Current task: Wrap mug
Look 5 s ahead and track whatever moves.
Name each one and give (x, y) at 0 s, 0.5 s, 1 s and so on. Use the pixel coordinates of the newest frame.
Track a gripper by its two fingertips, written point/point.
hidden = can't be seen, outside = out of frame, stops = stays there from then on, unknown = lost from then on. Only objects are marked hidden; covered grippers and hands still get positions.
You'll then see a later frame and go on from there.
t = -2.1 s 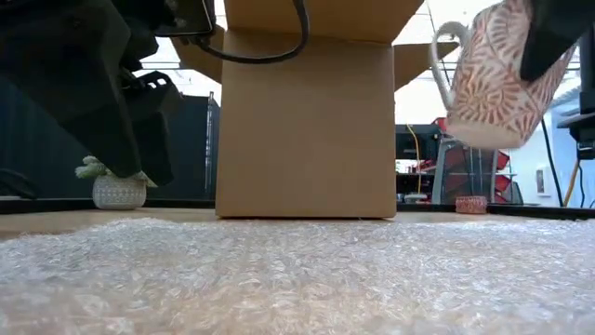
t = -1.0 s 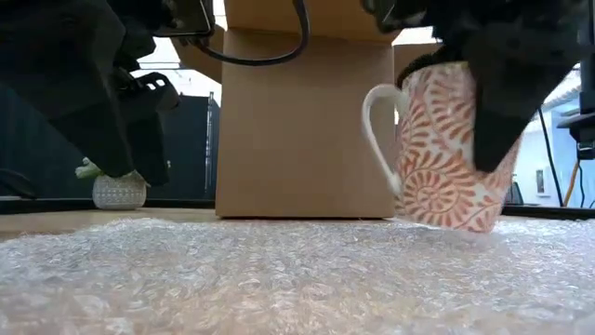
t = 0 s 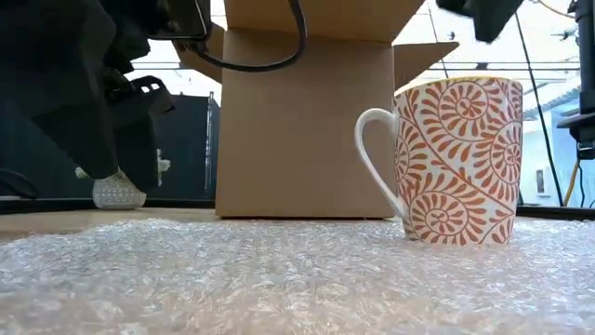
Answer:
orange patterned mug: (450, 160) (450, 160) (450, 160) (450, 160) (450, 160) (450, 160) (450, 160) (450, 160) (447, 161) (441, 162) (435, 164)
bubble wrap sheet: (302, 275) (302, 275) (302, 275) (302, 275) (302, 275) (302, 275) (306, 242) (312, 187) (334, 156) (380, 162) (426, 168)
left gripper: (104, 178)/(151, 191) (55, 191)/(118, 198) (27, 200)/(87, 203) (4, 208)/(57, 208) (12, 213)/(53, 211) (27, 217)/(56, 213) (66, 165)/(89, 162) (120, 77)/(141, 75) (192, 30)/(207, 30) (290, 47)/(296, 47) (388, 64)/(384, 64)
right gripper: (487, 42)/(456, 11) (577, 92)/(530, 67) (593, 108)/(547, 80) (593, 115)/(550, 82) (593, 135)/(554, 107) (593, 158)/(559, 138) (586, 150)/(550, 143) (571, 121)/(532, 131) (552, 97)/(512, 114) (526, 79)/(490, 90) (499, 62)/(469, 66)

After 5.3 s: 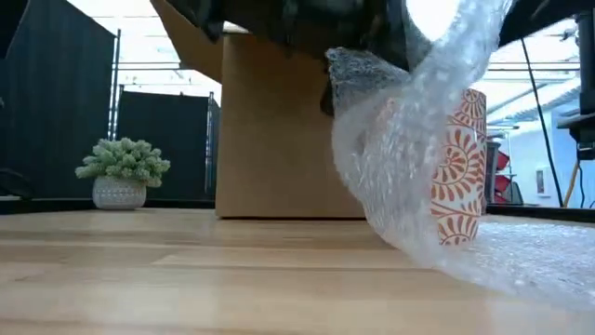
left gripper: (446, 74)/(437, 74) (438, 47)/(420, 49) (429, 19)/(403, 24) (307, 108)/(238, 89) (345, 90)/(296, 81) (403, 83)/(378, 79) (444, 86)/(435, 84) (444, 86)/(435, 84) (444, 86)/(435, 84) (452, 65)/(442, 64) (432, 0)/(418, 0)
right gripper: (483, 51)/(456, 51) (490, 70)/(462, 58) (496, 89)/(468, 64) (494, 93)/(470, 65) (485, 95)/(462, 69) (495, 67)/(458, 56) (508, 39)/(459, 40) (521, 61)/(482, 57) (506, 98)/(456, 70) (484, 138)/(435, 84) (482, 154)/(428, 93)

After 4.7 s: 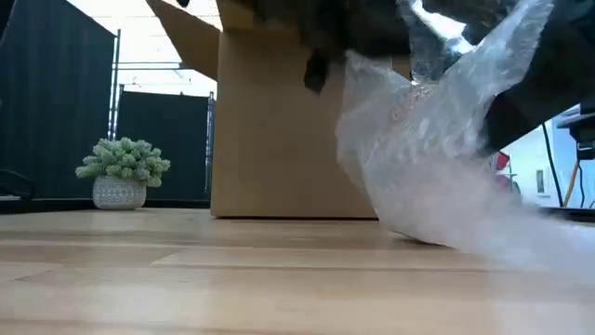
orange patterned mug: (435, 163) (438, 164) (440, 165) (440, 166) (441, 168) (443, 168) (446, 168) (446, 168) (447, 167) stops
bubble wrap sheet: (457, 166) (459, 170) (463, 177) (469, 179) (474, 182) (472, 179) (471, 177) (475, 181) (479, 184) (481, 187) (483, 190)
left gripper: (457, 51)/(446, 51) (438, 35)/(427, 33) (446, 89)/(439, 83) (446, 90)/(440, 84) (446, 90)/(439, 84) (446, 91)/(438, 85) (446, 91)/(437, 85) (452, 65)/(442, 61) (453, 60)/(443, 57) (449, 76)/(440, 70) (445, 91)/(438, 84)
right gripper: (479, 154)/(437, 93) (482, 151)/(431, 93) (496, 97)/(444, 60) (509, 75)/(450, 45) (503, 136)/(443, 92) (507, 93)/(448, 78) (511, 50)/(453, 64) (499, 116)/(452, 86) (494, 155)/(452, 100) (497, 158)/(453, 103) (499, 160)/(455, 106)

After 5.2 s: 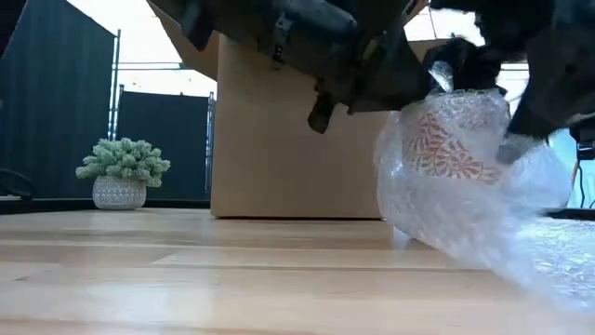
orange patterned mug: (452, 167) (453, 167) (481, 175) (495, 174) (513, 172) (514, 172) (515, 173) (503, 176) (495, 178) (495, 178) (481, 172)
bubble wrap sheet: (483, 192) (480, 195) (495, 194) (505, 185) (517, 173) (517, 173) (517, 173) (511, 174) (510, 176) (510, 176) (502, 165)
left gripper: (443, 97)/(437, 89) (444, 97)/(438, 89) (433, 128)/(428, 121) (446, 109)/(442, 101) (473, 79)/(470, 72) (485, 77)/(479, 69) (502, 96)/(492, 87) (516, 113)/(504, 103) (508, 120)/(499, 111) (503, 121)/(495, 112) (506, 108)/(496, 104)
right gripper: (500, 161)/(456, 107) (483, 53)/(435, 63) (474, 139)/(444, 121) (515, 99)/(475, 87) (559, 33)/(509, 47) outside (593, 149)/(586, 130) (592, 187)/(552, 165) outside (593, 121)/(590, 102) (574, 156)/(556, 140)

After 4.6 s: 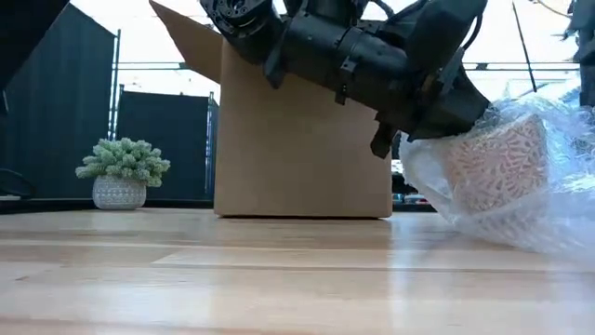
orange patterned mug: (495, 178) (478, 170) (470, 166) (471, 166) (471, 167) (471, 167) (473, 166) stops
bubble wrap sheet: (510, 176) (500, 162) (491, 157) (491, 156) (489, 161) (488, 163) (486, 160) (483, 156) (480, 153) (487, 163) (488, 168)
left gripper: (502, 121)/(495, 112) (507, 104)/(497, 102) (483, 107)/(470, 110) (494, 106)/(480, 109) (497, 106)/(483, 109) (497, 106)/(483, 109) (484, 91)/(472, 91) (467, 71)/(457, 69) (450, 52)/(443, 47) (461, 90)/(450, 92) (464, 94)/(452, 98)
right gripper: (593, 121)/(590, 102) (568, 164)/(547, 149) (572, 140)/(549, 130) (591, 132)/(568, 119) (593, 141)/(572, 127) (593, 144)/(561, 127) (588, 143)/(550, 118) (579, 141)/(540, 108) (571, 140)/(530, 98) (579, 132)/(509, 67) (560, 132)/(510, 90)

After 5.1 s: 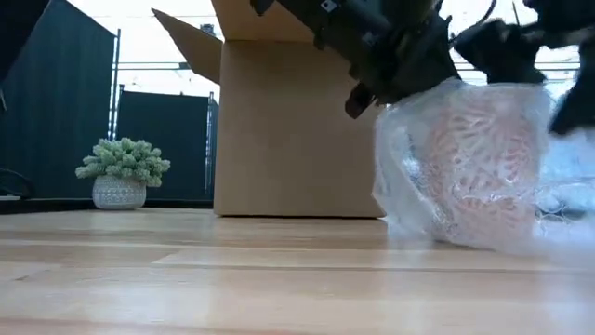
orange patterned mug: (478, 166) (485, 164) (480, 163) (476, 163) (482, 162) (482, 162) (504, 165) stops
bubble wrap sheet: (488, 169) (492, 167) (490, 162) (489, 158) (493, 157) (494, 158) (502, 161) stops
left gripper: (465, 93)/(453, 97) (497, 74)/(483, 73) (482, 86)/(468, 89) (470, 95)/(456, 102) (488, 88)/(474, 95) (489, 87)/(475, 94) (521, 84)/(509, 87) (521, 84)/(509, 87) (523, 82)/(512, 86) stops
right gripper: (554, 132)/(511, 98) (565, 156)/(521, 98) outside outside outside outside outside outside outside outside outside

